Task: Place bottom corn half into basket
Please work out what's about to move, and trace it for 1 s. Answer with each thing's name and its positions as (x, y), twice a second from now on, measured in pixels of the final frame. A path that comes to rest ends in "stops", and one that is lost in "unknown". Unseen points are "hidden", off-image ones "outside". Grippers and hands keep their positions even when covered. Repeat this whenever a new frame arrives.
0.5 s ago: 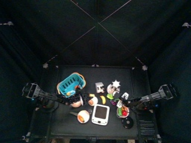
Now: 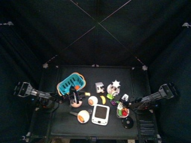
yellow corn half: (87, 94) (76, 85) (73, 91)
robot's left gripper: (85, 94) (74, 86) (73, 86)

